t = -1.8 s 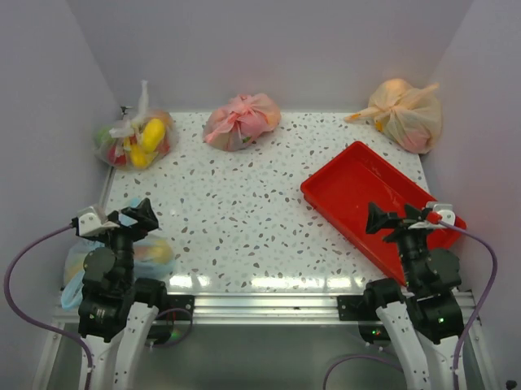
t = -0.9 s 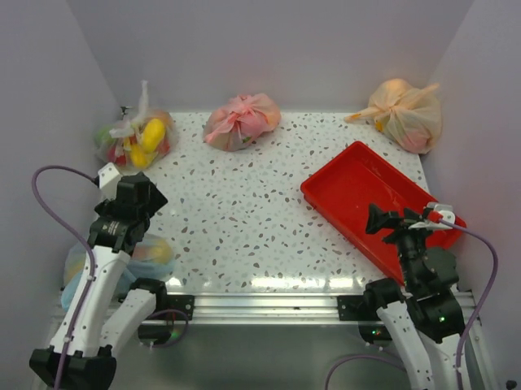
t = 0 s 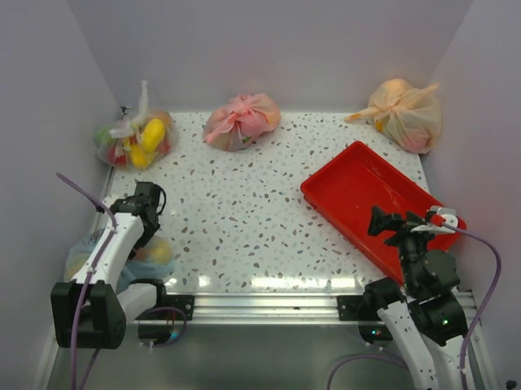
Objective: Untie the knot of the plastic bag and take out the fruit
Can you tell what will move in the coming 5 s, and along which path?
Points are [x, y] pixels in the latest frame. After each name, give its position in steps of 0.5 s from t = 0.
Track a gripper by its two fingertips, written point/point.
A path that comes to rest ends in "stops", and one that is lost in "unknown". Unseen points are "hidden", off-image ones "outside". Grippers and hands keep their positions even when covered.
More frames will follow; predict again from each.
light blue printed plastic bag: [119, 260] [166, 238] [204, 225] [217, 229] [218, 228] [238, 224] [239, 232] [238, 233] [235, 229] [235, 221] [240, 220]
orange fruit: [142, 253] hidden hidden hidden [236, 236] [253, 238] [249, 253] [247, 256] [240, 254] [237, 246] [237, 243]
small yellow fruit: [161, 253] [198, 227] [227, 238] [227, 259] [223, 260] [239, 256] [233, 265] [230, 267] [224, 266] [218, 248] [218, 244]
robot's left gripper: [128, 253]/[143, 236] [167, 219]/[167, 219] [238, 213]/[238, 213] [218, 241]/[233, 245] [194, 233]/[218, 226] [244, 207]/[244, 207] [232, 225]/[233, 225] [228, 231]/[230, 232] [216, 226]/[216, 226] [194, 205]/[194, 205] [200, 198]/[200, 198]
robot's right gripper: [374, 205]/[406, 209] [368, 204]/[400, 208] [344, 180]/[375, 178] [277, 209]/[300, 199] [271, 219]/[294, 210] [283, 211]/[306, 201] [269, 216]/[289, 203] [245, 222]/[258, 208] [267, 208]/[267, 208] [278, 218]/[280, 217] [253, 203]/[267, 183]

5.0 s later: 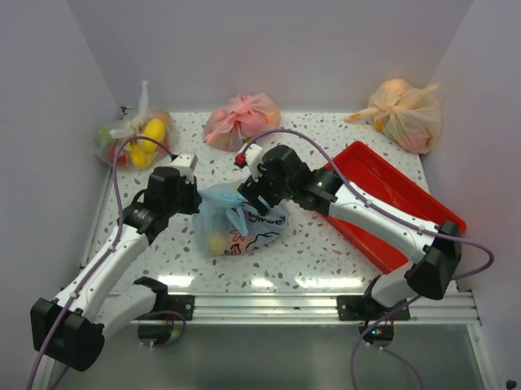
light blue printed plastic bag: [240, 220] [239, 221] [235, 214] [228, 212] [229, 214] [230, 215] [236, 216] [243, 215] [244, 215] [243, 215] [241, 213]
red apple: hidden [264, 199] hidden [257, 205] [252, 211] hidden hidden [264, 204] [264, 205] [263, 207] [265, 209]
orange fruit: [237, 243] [236, 243] [225, 238] [214, 236] [215, 236] [215, 236] [218, 236] [224, 238] stops
small yellow fruit: [218, 244] [218, 246] [205, 238] [195, 232] [195, 232] [195, 232] [196, 233] [200, 236] stops
robot's left gripper: [201, 198]/[201, 198] [200, 203]/[200, 203] [188, 197]/[188, 197] [187, 176]/[213, 170] [200, 195]/[224, 184] [211, 196]/[228, 185] [190, 195]/[190, 195] [193, 210]/[193, 210] [192, 209]/[192, 209] [190, 212]/[190, 212] [183, 209]/[192, 208]
robot's right gripper: [252, 202]/[266, 183] [263, 195]/[263, 195] [296, 171]/[296, 171] [275, 200]/[275, 200] [267, 210]/[267, 210] [270, 211]/[270, 211] [300, 201]/[300, 201] [273, 177]/[299, 167] [228, 197]/[244, 171] [260, 190]/[268, 181] [268, 186]/[268, 186]

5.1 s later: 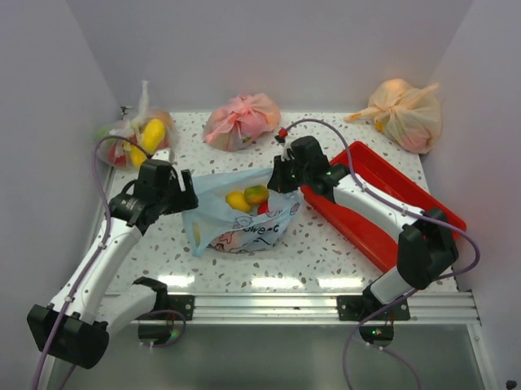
small yellow fruit: [201, 234] [200, 236] [201, 236] [203, 234] [203, 225] [206, 216] [208, 218] [210, 218] stops
robot's left gripper: [173, 204]/[196, 199] [193, 192]/[220, 185] [201, 213]/[228, 203] [199, 214]/[220, 206] [175, 208]/[175, 208] [189, 203]/[189, 203] [194, 206]/[194, 206] [197, 213]/[197, 213] [196, 213]/[196, 213] [197, 222]/[197, 222] [202, 220]/[202, 220]
robot's right gripper: [269, 186]/[269, 186] [259, 190]/[259, 190] [257, 195]/[257, 195] [258, 194]/[258, 194] [290, 177]/[290, 177] [269, 177]/[291, 173] [268, 159]/[295, 149] [240, 207]/[252, 198] [262, 250]/[262, 250] [262, 269]/[268, 257] [235, 233]/[248, 217]

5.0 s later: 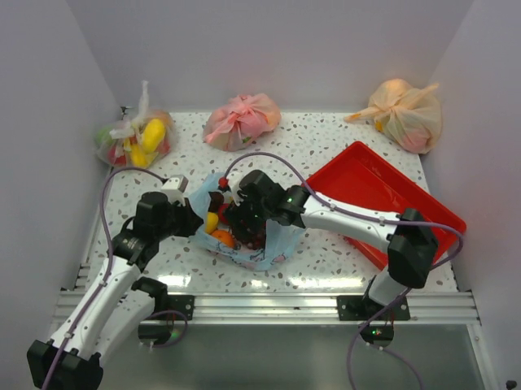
bunch of dark red grapes: [249, 235] [250, 235] [246, 226] [233, 203] [298, 149] [341, 158] [352, 186] [348, 184] stops
red apple with yellow patch: [228, 214] [227, 214] [231, 218] [243, 226] [253, 237] [256, 240] stops
robot's right gripper: [234, 233]/[247, 217] [236, 239]/[254, 220] [246, 233]/[247, 231] [230, 212]/[232, 209] [280, 136]/[284, 134] [351, 157]/[355, 159] [346, 165]/[363, 176] [323, 150]/[351, 155] [247, 205]/[268, 185] [246, 242]/[260, 225] [252, 250]/[264, 235]

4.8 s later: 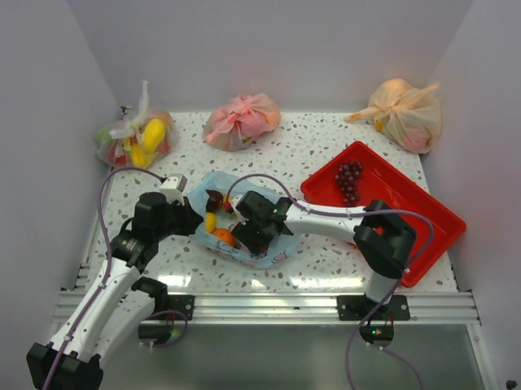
red apple with yellow patch: [257, 242] hidden hidden hidden [325, 193] hidden [322, 189] [322, 189] [322, 189] hidden [322, 189]
robot's right gripper: [252, 249]/[264, 235] [243, 235]/[255, 220] [286, 162]/[306, 154] [329, 180]/[347, 182] [320, 180]/[347, 183] [266, 182]/[291, 168] [238, 225]/[254, 203] [257, 230]/[273, 208] [268, 230]/[282, 213] [245, 219]/[258, 201] [310, 158]/[334, 152]

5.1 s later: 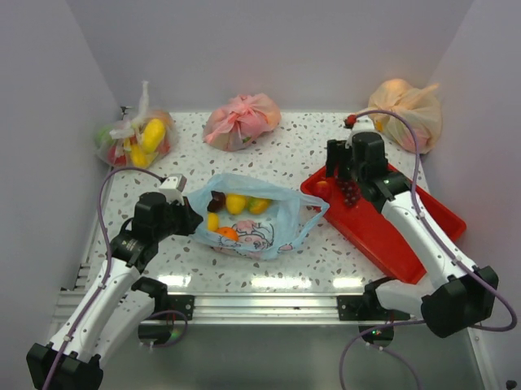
orange fruit: [226, 236] [226, 236] [226, 236] [226, 236] [227, 236] [230, 236] [250, 208] [344, 167] [368, 184] stops
robot's right gripper: [327, 163]/[352, 161] [333, 197]/[359, 202] [313, 182]/[339, 182] [248, 208]/[270, 194] [216, 242]/[237, 229] [221, 242]/[235, 232] [237, 209]/[254, 197] [334, 162]/[356, 164] [365, 180]/[383, 189] [351, 162]/[376, 175] [269, 183]/[294, 184]

